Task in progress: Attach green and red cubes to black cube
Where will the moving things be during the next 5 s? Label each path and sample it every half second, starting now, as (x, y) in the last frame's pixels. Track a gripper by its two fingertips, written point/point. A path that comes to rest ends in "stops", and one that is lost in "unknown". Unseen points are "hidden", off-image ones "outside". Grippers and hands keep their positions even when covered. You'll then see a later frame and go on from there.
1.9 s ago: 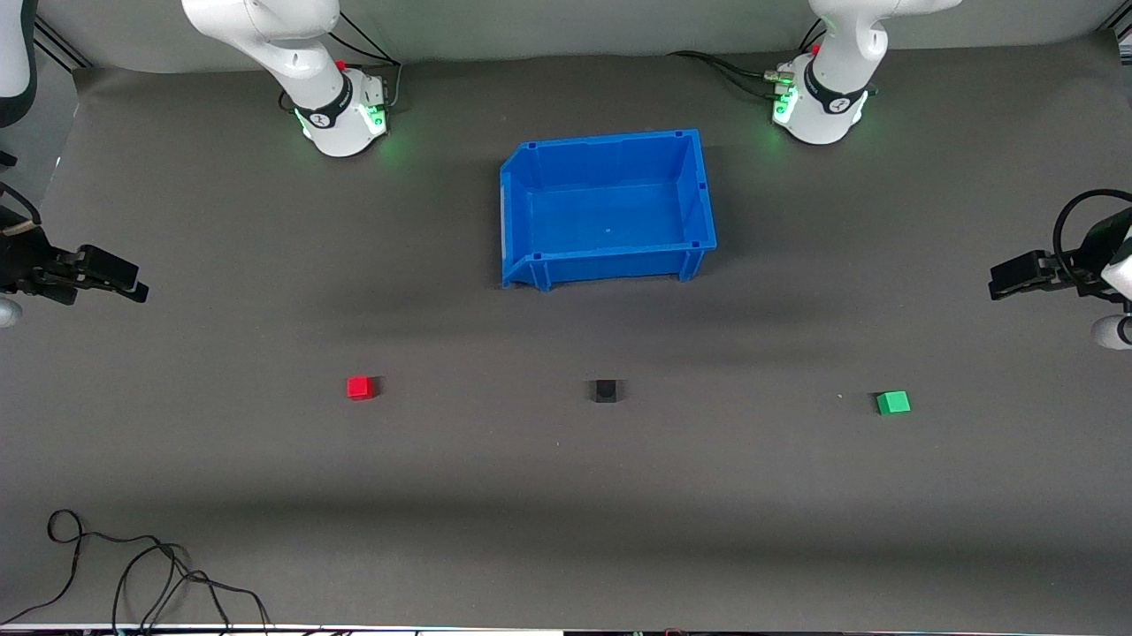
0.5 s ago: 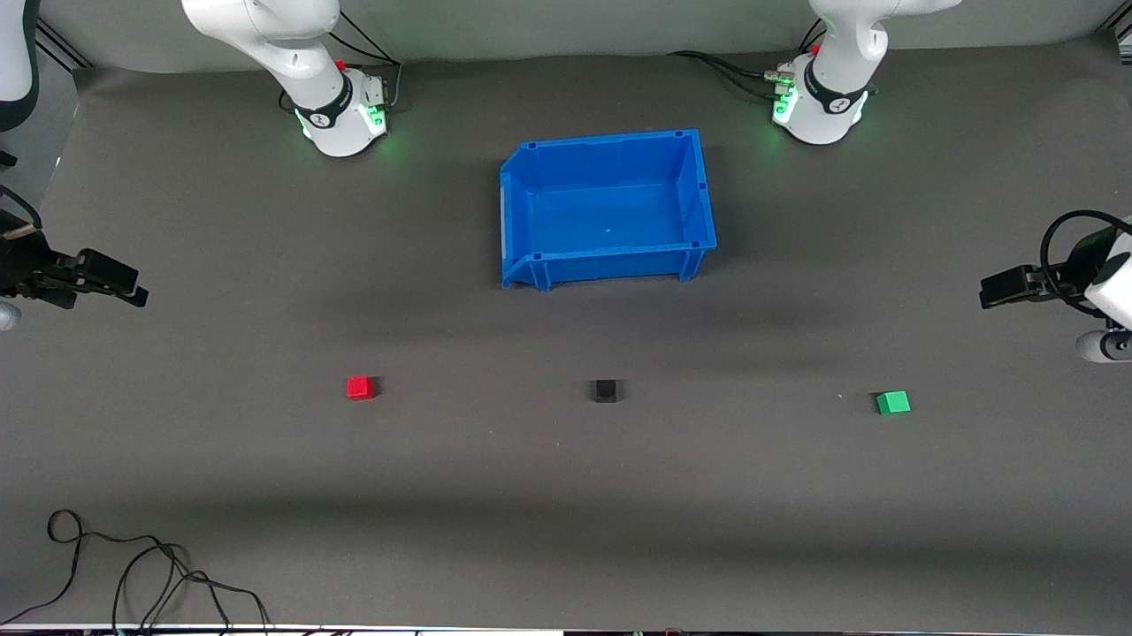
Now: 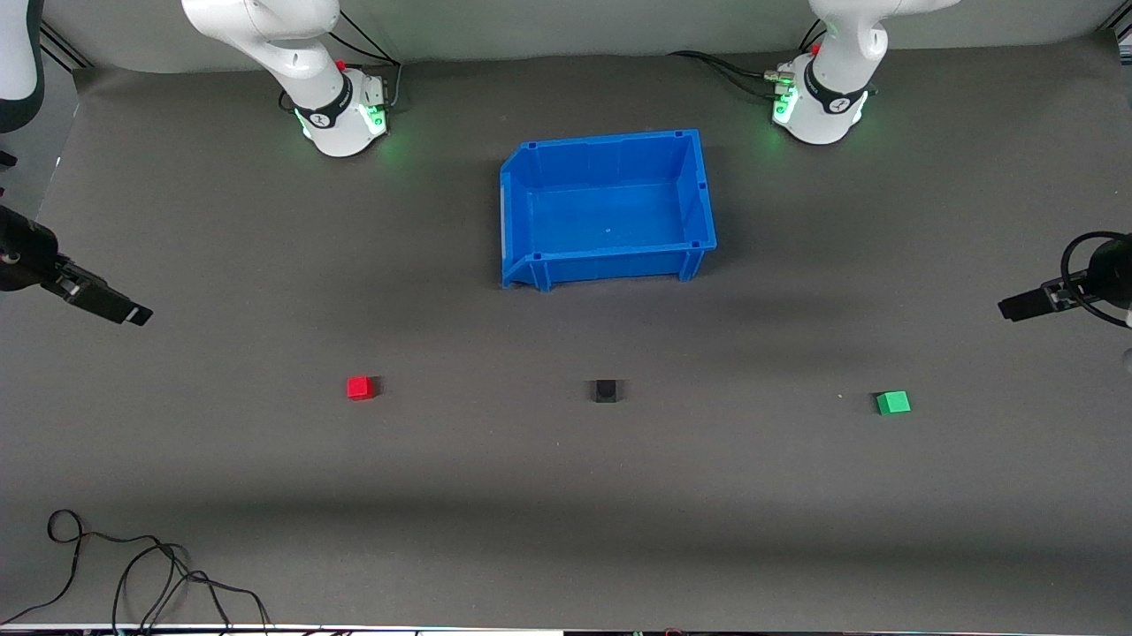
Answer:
green cube: (893, 403) (893, 403) (893, 403) (893, 403) (893, 403) (893, 403) (893, 403) (893, 403) (894, 401) (897, 387) (880, 379)
robot's left gripper: (1004, 309)/(1074, 287) (988, 332)/(1035, 286) (963, 370)/(976, 313) (958, 386)/(958, 330) (939, 409)/(926, 357) (923, 418)/(909, 370) (919, 423)/(905, 376) (904, 425)/(891, 381) (903, 418)/(896, 393) (913, 403)/(907, 383) (889, 392)/(885, 370)
robot's right gripper: (100, 287)/(145, 317) (155, 265)/(163, 322) (191, 273)/(184, 337) (232, 288)/(232, 348) (266, 320)/(264, 373) (309, 355)/(307, 403) (334, 363)/(333, 409) (346, 369)/(344, 414) (352, 369)/(351, 414) (360, 378)/(360, 406) (360, 387)/(359, 406)

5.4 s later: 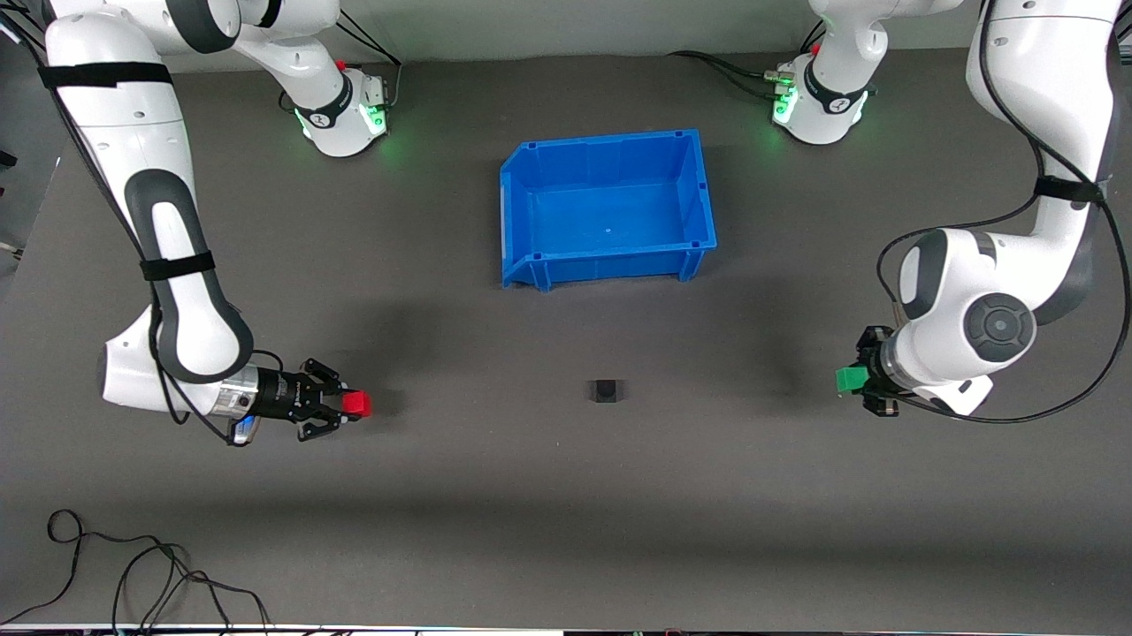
red cube: (356, 405) (400, 411) (489, 408) (548, 405) (568, 396) (584, 389) stops
green cube: (851, 378) (833, 376) (751, 362) (683, 362) (662, 372) (645, 380) (640, 383) (633, 392) (630, 392) (625, 389) (621, 387)
robot's left gripper: (859, 391)/(857, 369) (839, 389)/(837, 367) (759, 374)/(757, 353) (691, 373)/(688, 353) (654, 384)/(651, 365) (653, 391)/(651, 372) (647, 395)/(645, 376) (641, 405)/(638, 385) (637, 404)/(634, 385) (630, 399)/(628, 380) (630, 403)/(627, 375)
robot's right gripper: (357, 396)/(357, 416) (399, 404)/(399, 426) (489, 400)/(490, 422) (547, 398)/(548, 419) (573, 392)/(572, 412) (584, 383)/(584, 402) (585, 383)/(584, 402) (588, 382)/(587, 402) (589, 383)/(588, 402) (591, 380)/(591, 403) (589, 367)/(588, 413)

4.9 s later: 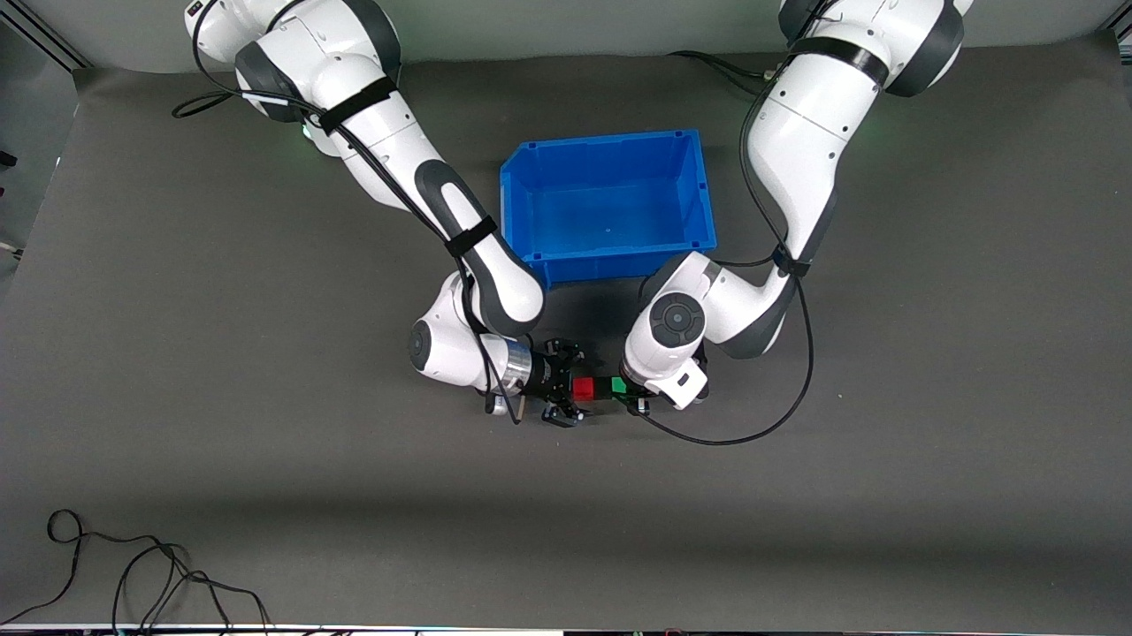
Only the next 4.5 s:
robot's left gripper: (629, 400)/(627, 378) (665, 412)/(659, 363) (793, 392)/(808, 337) (929, 351)/(969, 305) (956, 297)/(1020, 281) (977, 267)/(1050, 259) (974, 252)/(1052, 252) (1000, 258)/(1083, 256) (981, 270)/(1058, 269) (984, 269)/(1060, 269)
robot's right gripper: (589, 368)/(588, 413) (589, 374)/(587, 421) (510, 401)/(512, 451) (382, 397)/(397, 446) (251, 384)/(288, 419) (119, 348)/(176, 366) (63, 304)/(125, 310) (77, 294)/(142, 296) stops

